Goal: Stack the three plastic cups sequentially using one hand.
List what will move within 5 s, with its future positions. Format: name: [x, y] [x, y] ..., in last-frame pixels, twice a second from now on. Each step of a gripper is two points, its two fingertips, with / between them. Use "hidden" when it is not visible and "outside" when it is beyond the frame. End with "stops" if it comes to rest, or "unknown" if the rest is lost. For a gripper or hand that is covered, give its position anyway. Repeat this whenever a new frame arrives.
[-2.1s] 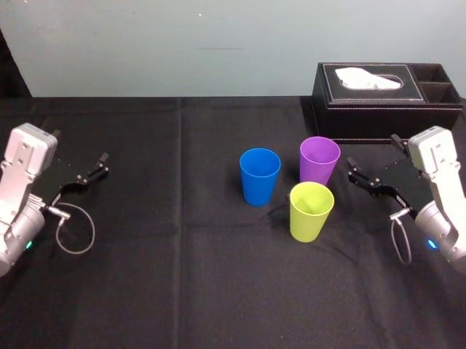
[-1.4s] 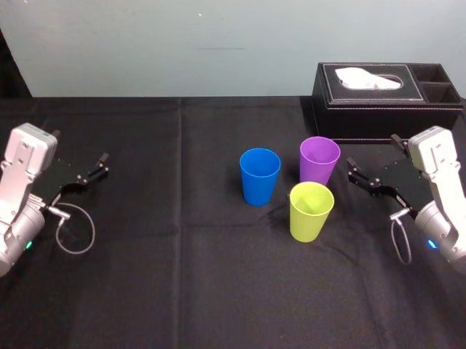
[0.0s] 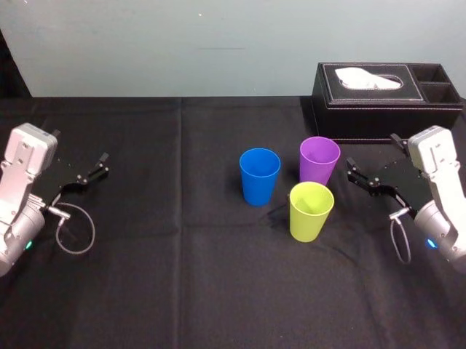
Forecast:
lime green plastic cup: [311, 211] [311, 211] [311, 211] [311, 211] [311, 211] [311, 211] [311, 210] [310, 202] [300, 167] [282, 124] [270, 126]
robot's right gripper: [349, 159]/[390, 138] [345, 167]/[387, 146] [341, 212]/[380, 188] [309, 226]/[345, 201] [298, 226]/[334, 202] [286, 214]/[322, 192] [285, 214]/[320, 193] [290, 210]/[316, 194] [279, 170]/[307, 152] [258, 121]/[285, 103] [248, 128]/[274, 111]

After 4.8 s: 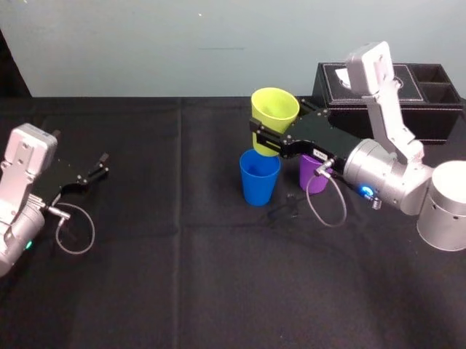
lime green plastic cup: [273, 121] [266, 133] [264, 143] [264, 146] [260, 170] stops
robot's right gripper: [252, 121]/[278, 104] [245, 134]/[271, 117] [244, 145]/[269, 128] [244, 149]/[269, 131] [241, 151]/[274, 128] [243, 149]/[277, 125] [280, 172]/[317, 148] [331, 195]/[370, 180] [320, 192]/[357, 178] [310, 184]/[345, 169] [300, 173]/[335, 159]

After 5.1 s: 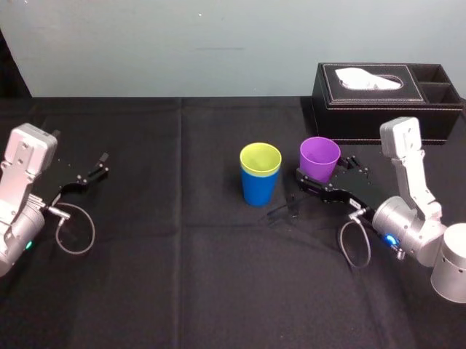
purple plastic cup: [318, 164] [318, 164] [318, 163] [317, 153] [317, 119] [293, 111] [274, 122] [268, 127] [266, 130] [266, 131] [264, 137]
robot's right gripper: [298, 171]/[333, 157] [297, 168]/[332, 154] [301, 166]/[327, 155] [301, 156]/[326, 144] [299, 124]/[324, 110] [275, 116]/[300, 101] [256, 129]/[280, 112] [250, 134]/[274, 117] [250, 136]/[274, 119] [250, 138]/[274, 121] [248, 143]/[271, 126]

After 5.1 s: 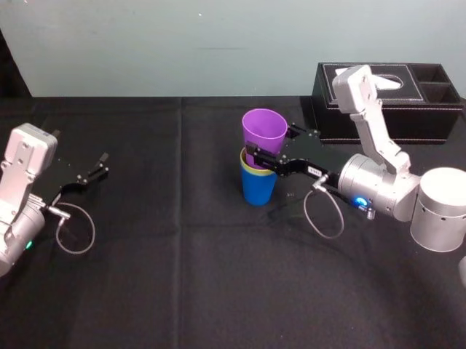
purple plastic cup: [264, 139] [262, 144] [260, 146] [259, 149] [259, 152] [261, 164] stops
robot's right gripper: [248, 145]/[271, 128] [247, 150]/[270, 134] [245, 151]/[267, 135] [244, 156]/[266, 139] [244, 157]/[266, 140] [240, 160]/[271, 137] [244, 150]/[276, 128] [278, 128]/[315, 113] [314, 147]/[353, 139] [315, 155]/[353, 147] [314, 154]/[353, 146]

